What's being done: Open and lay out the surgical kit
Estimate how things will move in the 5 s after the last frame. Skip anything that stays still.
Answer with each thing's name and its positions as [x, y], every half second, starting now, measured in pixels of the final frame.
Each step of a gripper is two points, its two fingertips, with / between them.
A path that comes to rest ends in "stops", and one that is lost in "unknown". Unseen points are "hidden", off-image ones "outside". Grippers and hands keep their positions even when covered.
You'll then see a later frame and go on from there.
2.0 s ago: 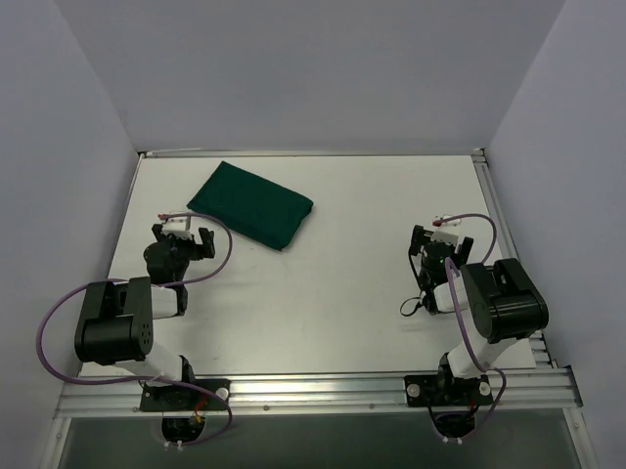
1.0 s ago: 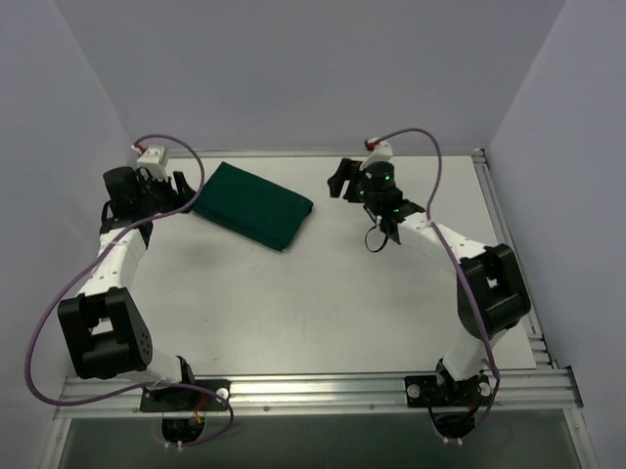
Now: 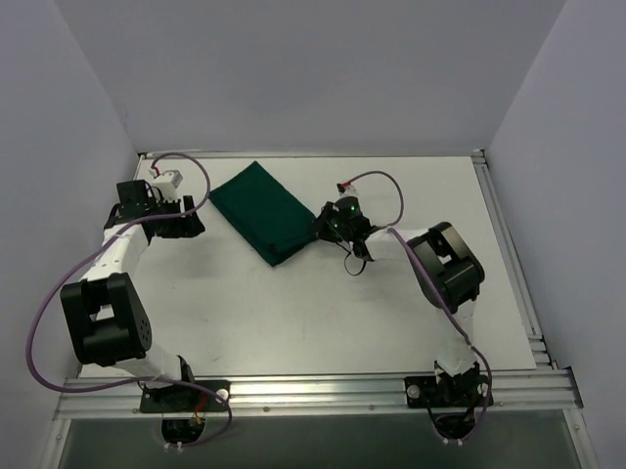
dark green surgical cloth: [266, 213] [280, 229] [280, 229] [292, 227] [303, 225] [315, 223] [322, 229] [325, 233] [325, 233] [298, 231] [286, 232]
robot's left gripper: [183, 226]/[204, 227] [187, 228]/[207, 229] [187, 230]/[208, 233] [185, 230]/[206, 233] [186, 232]/[207, 235] [244, 221]/[263, 238] [314, 243]/[325, 267] [316, 247]/[319, 253] [302, 236]/[304, 238] [192, 241]/[194, 242] [169, 260]/[185, 265]
robot's right gripper: [308, 227]/[308, 227] [285, 284]/[301, 281] [258, 278]/[269, 265] [262, 269]/[266, 264] [267, 255]/[267, 254] [373, 228]/[373, 228] [391, 257]/[404, 265] [398, 257]/[411, 266] [395, 264]/[395, 264] [390, 266]/[390, 266] [384, 265]/[390, 269]

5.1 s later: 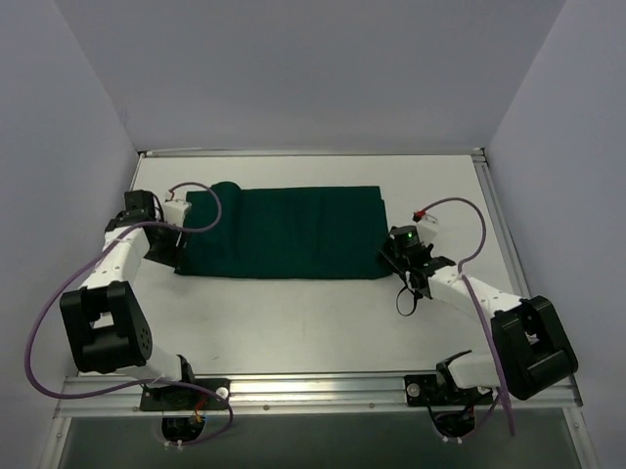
robot's left gripper: [159, 258]/[181, 265] [186, 196]/[205, 201] [199, 187]/[218, 188] [218, 188]/[224, 188] [219, 181]/[219, 181] [211, 163]/[211, 163] [212, 174]/[212, 174] stops
robot's right gripper: [383, 254]/[399, 262] [383, 187]/[392, 189] [369, 183]/[378, 185] [369, 185]/[371, 185] [369, 189]/[369, 189] [373, 176]/[373, 176] [376, 187]/[387, 190] [377, 203]/[379, 203] [380, 205]/[381, 205] stops

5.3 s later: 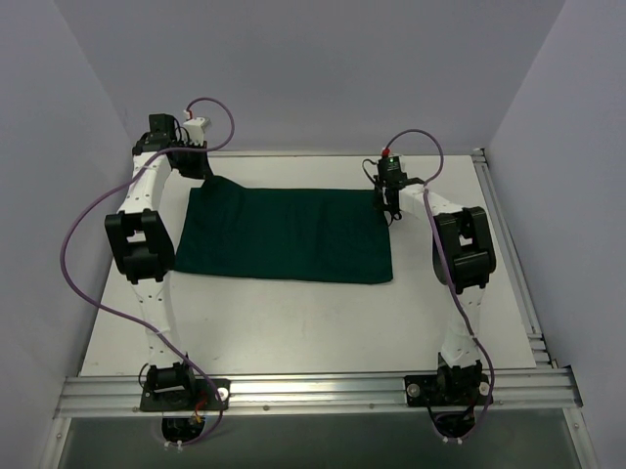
dark green surgical cloth: [285, 234] [284, 233] [284, 235] [284, 236] [282, 242] [282, 242] [282, 242] [281, 243] [281, 257] [282, 267] [282, 270]
robot's left gripper: [212, 175]/[212, 175] [208, 170]/[208, 170] [219, 216]/[219, 216] [212, 280]/[212, 281] [189, 304]/[189, 304] [189, 304]/[189, 304] [187, 298]/[187, 298] [176, 283]/[176, 283] [170, 299]/[170, 299] [168, 311]/[169, 318] [149, 247]/[158, 273]
robot's right gripper: [380, 205]/[380, 205] [385, 203]/[385, 203] [382, 198]/[390, 199] [370, 192]/[378, 192] [363, 235]/[382, 237] [382, 239]/[399, 244] [385, 245]/[386, 245] [392, 247]/[392, 247] [397, 288]/[397, 288] [391, 315]/[397, 317] [387, 254]/[405, 261]

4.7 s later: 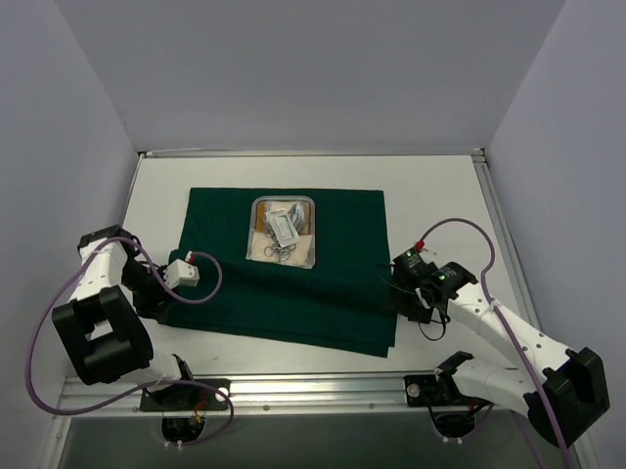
dark green surgical cloth: [282, 270] [282, 270] [282, 270] [285, 264] [290, 254] [292, 244] [292, 244] [292, 244] [292, 247] [291, 258] [291, 261]
metal tray of surgical supplies: [282, 232] [282, 232] [282, 232] [283, 224] [287, 213] stops
robot's left gripper: [163, 308]/[164, 321] [146, 211]/[165, 229] [177, 208]/[203, 211] [195, 208]/[196, 208] [199, 191]/[199, 191] [187, 175]/[208, 177] [160, 245]/[184, 248] [176, 280]/[193, 281] [189, 293]/[189, 293] [176, 323]/[176, 323] [158, 307]/[168, 315]
robot's right gripper: [388, 311]/[404, 317] [393, 225]/[411, 232] [374, 205]/[390, 208] [369, 194]/[369, 194] [375, 173]/[375, 173] [380, 161]/[393, 168] [403, 229]/[419, 235] [386, 299]/[401, 304] [391, 305]/[391, 305] [404, 301]/[404, 301] [401, 299]/[416, 305]

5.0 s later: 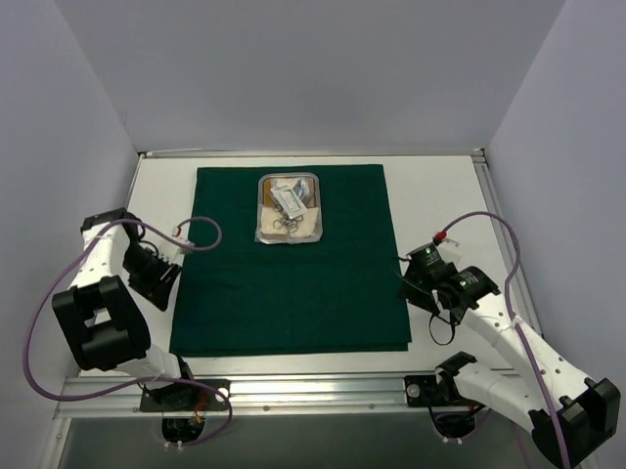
dark green surgical cloth: [291, 261] [291, 261] [291, 261] [291, 261] [290, 262] [290, 264] [286, 267] [282, 271] stops
metal tray of surgical supplies: [289, 208] [289, 208] [289, 208] [289, 208] [282, 220] [269, 241] [236, 268] [217, 285] [214, 289] [216, 293] [216, 294]
robot's left gripper: [156, 302]/[167, 309] [170, 243]/[184, 247] [188, 249]/[201, 250] [188, 249]/[202, 250] [188, 249]/[201, 250] [187, 251]/[201, 251] [186, 252]/[199, 252] [178, 255]/[191, 255] stops
robot's right gripper: [401, 294]/[415, 300] [328, 198]/[336, 199] [319, 192]/[325, 193] [313, 194]/[315, 195] [314, 203]/[314, 203] [297, 228]/[297, 228] [264, 256]/[264, 256] [247, 276]/[247, 276] [248, 278]/[248, 278] [248, 281]/[248, 281] [271, 251]/[287, 252]

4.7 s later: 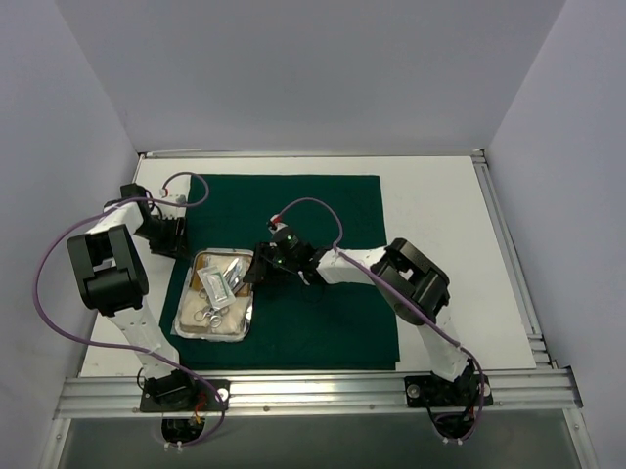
dark green surgical cloth: [282, 274] [282, 274] [282, 274] [286, 273] [290, 273] [290, 273] [289, 272] [291, 266] stops
metal tray of surgical supplies: [216, 294] [216, 294] [216, 294] [219, 290] [222, 287] [222, 287] [222, 287] [227, 285] stops
robot's left gripper: [177, 256]/[191, 256] [173, 251]/[187, 251] [170, 250]/[187, 249] [192, 245]/[192, 245] [198, 237]/[198, 237] [194, 239]/[194, 239] [192, 242]/[192, 242] [192, 242]/[193, 242] [177, 234]/[188, 234] [185, 252]/[197, 253] [187, 272]/[198, 272]
robot's right gripper: [245, 279]/[256, 280] [320, 215]/[338, 219] [366, 208]/[378, 210] [386, 202]/[386, 202] [392, 188]/[399, 191] [384, 197]/[396, 202] [384, 201]/[399, 206] [381, 193]/[381, 193] [380, 185]/[390, 188] [290, 214]/[303, 214] [261, 264]/[269, 264]

